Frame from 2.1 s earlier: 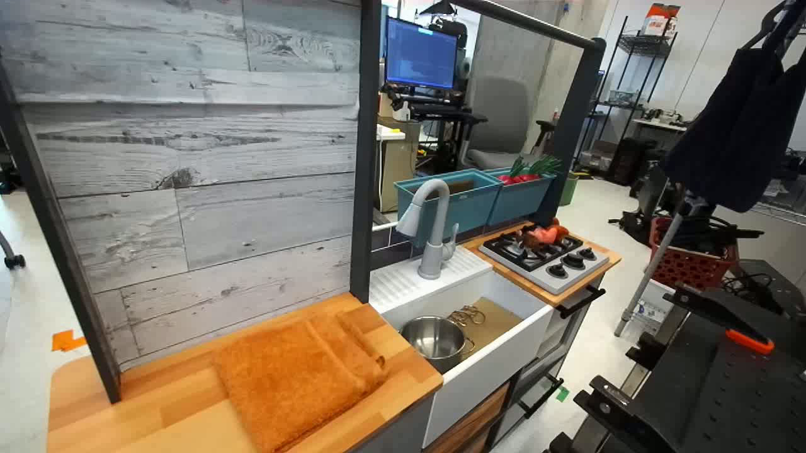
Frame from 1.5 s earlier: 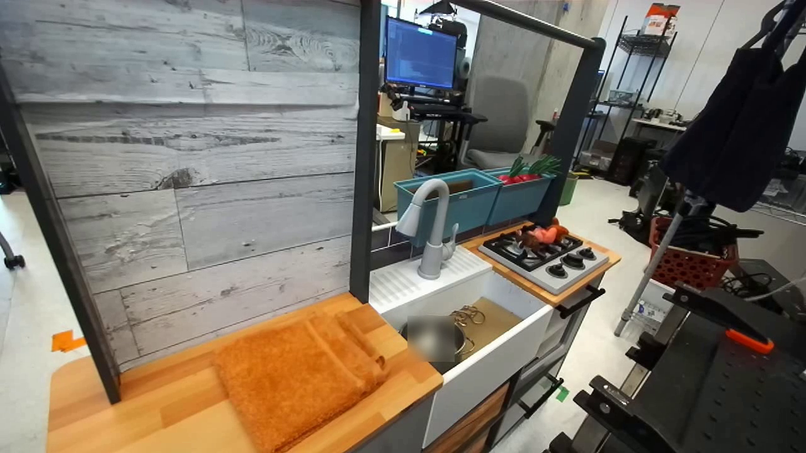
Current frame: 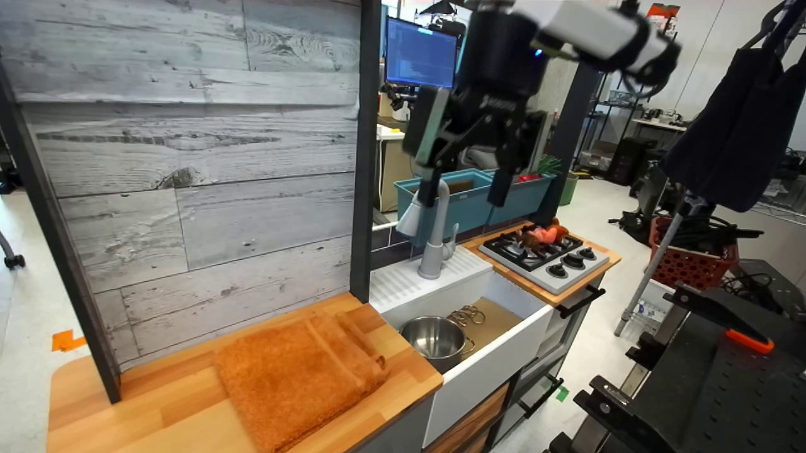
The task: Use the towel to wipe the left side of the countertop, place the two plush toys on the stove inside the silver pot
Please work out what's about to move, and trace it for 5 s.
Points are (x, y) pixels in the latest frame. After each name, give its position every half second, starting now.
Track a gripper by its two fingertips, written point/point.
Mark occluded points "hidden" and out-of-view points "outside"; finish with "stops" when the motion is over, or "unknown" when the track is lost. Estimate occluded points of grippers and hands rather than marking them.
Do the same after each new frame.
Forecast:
orange towel: (300, 376) (300, 376) (300, 376) (297, 378) (312, 378) (283, 398) (254, 409) (265, 397) (277, 385) (280, 392) (280, 407)
gripper: (484, 205)/(419, 206) (406, 293)/(339, 307) (383, 300)/(316, 306) (343, 350)/(276, 357) (331, 366)/(264, 376) (345, 383)/(280, 395) (231, 447)/outside (297, 376)/(232, 370) (326, 360)/(268, 352) outside (305, 432)/(227, 441)

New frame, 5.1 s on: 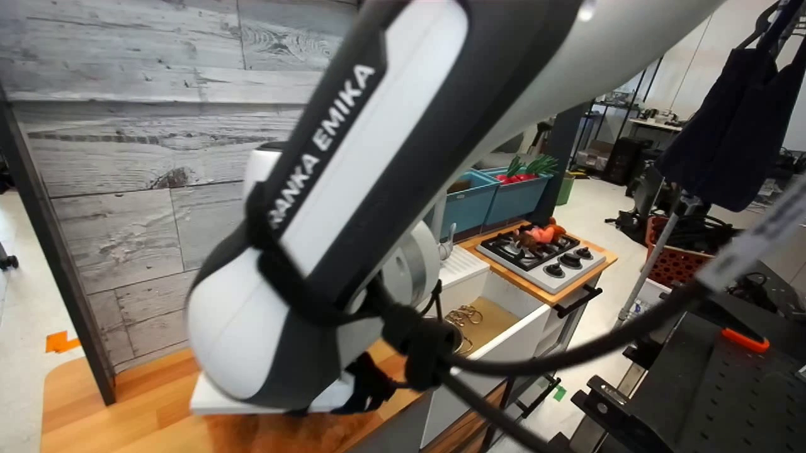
orange towel: (280, 409) (360, 368) (294, 398) (217, 433) hidden hidden hidden (261, 422) (322, 390) (215, 443) (188, 427)
gripper: (323, 418)/(250, 423) (389, 372)/(332, 367) outside outside (355, 360)/(300, 353) (305, 416)/(230, 426) outside (335, 410)/(266, 416) (380, 383)/(321, 383) (293, 437)/(215, 447) (243, 424)/(154, 443)

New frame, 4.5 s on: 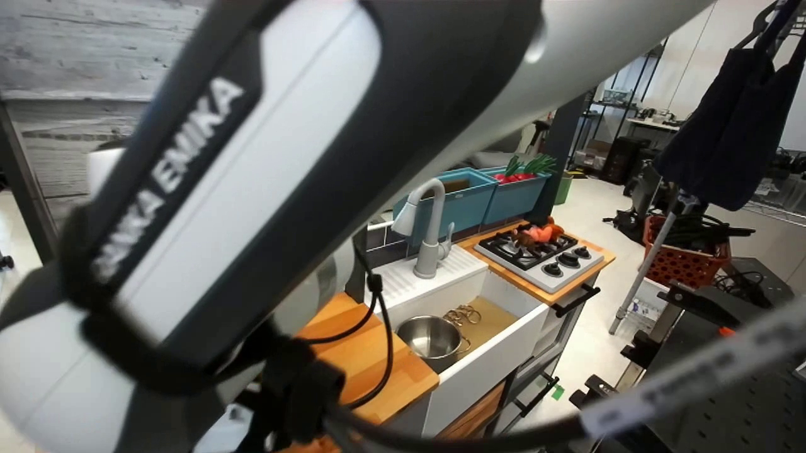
orange towel: (208, 447) (187, 426) (183, 418) stops
gripper: (284, 443)/outside (241, 419)/(152, 437) (200, 307)/(92, 311) (214, 306)/(105, 311) (303, 275)/(223, 282) (401, 215)/(340, 207) (410, 218)/(349, 213) (515, 169)/(458, 169) (602, 194)/(551, 187) (597, 210)/(550, 199) (613, 192)/(566, 191)

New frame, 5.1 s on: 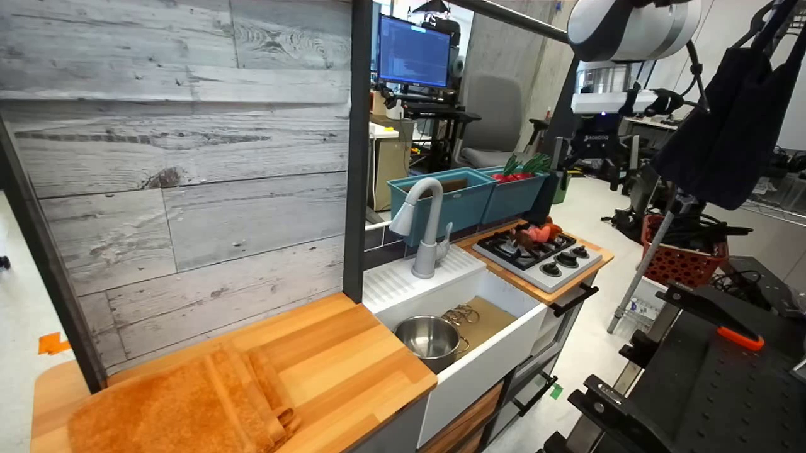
pink and brown plush toy: (533, 235) (533, 235) (533, 235) (533, 235) (533, 235) (533, 235) (533, 235) (528, 234) (507, 238) (471, 253) (460, 269)
gripper: (613, 190)/(566, 190) (607, 198)/(561, 197) (571, 203)/(529, 200) (559, 225)/(520, 222) (557, 225)/(519, 222) (540, 240)/(504, 235) (524, 246)/(504, 242) (513, 244)/(506, 243) (492, 241)/(486, 240) (464, 248)/(458, 248) (456, 263)/(449, 264)

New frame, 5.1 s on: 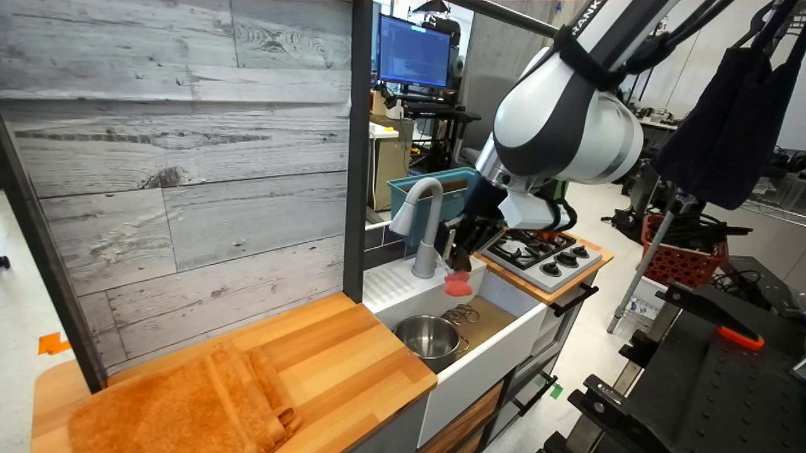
pink and brown plush toy: (457, 273) (443, 296) (429, 319) (416, 340) stops
gripper: (454, 268)/(448, 269) (441, 288)/(435, 290) (436, 287)/(414, 293) (437, 286)/(413, 293) (501, 246)/(466, 255) (574, 199)/(535, 203) (574, 200)/(534, 203) (584, 207)/(545, 204) (584, 217)/(548, 209) (577, 227)/(543, 217) (578, 229)/(549, 221)

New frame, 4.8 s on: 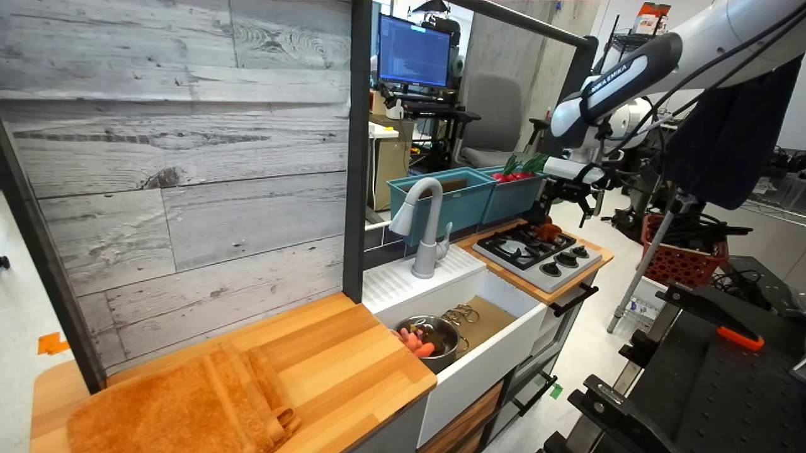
orange-brown plush toy: (548, 230) (545, 230) (539, 228) (523, 217) (517, 200) (507, 235) (490, 301) (457, 332) (434, 297) (420, 279) (422, 285)
gripper: (581, 226)/(547, 217) (565, 231)/(548, 226) (540, 226)/(538, 225) (529, 217)/(527, 216) (529, 196)/(527, 195) (536, 195)/(534, 194) (516, 289)/(513, 289) (475, 348)/(473, 350) (443, 265)/(441, 266) (436, 278)/(434, 279) (430, 283)/(428, 284)

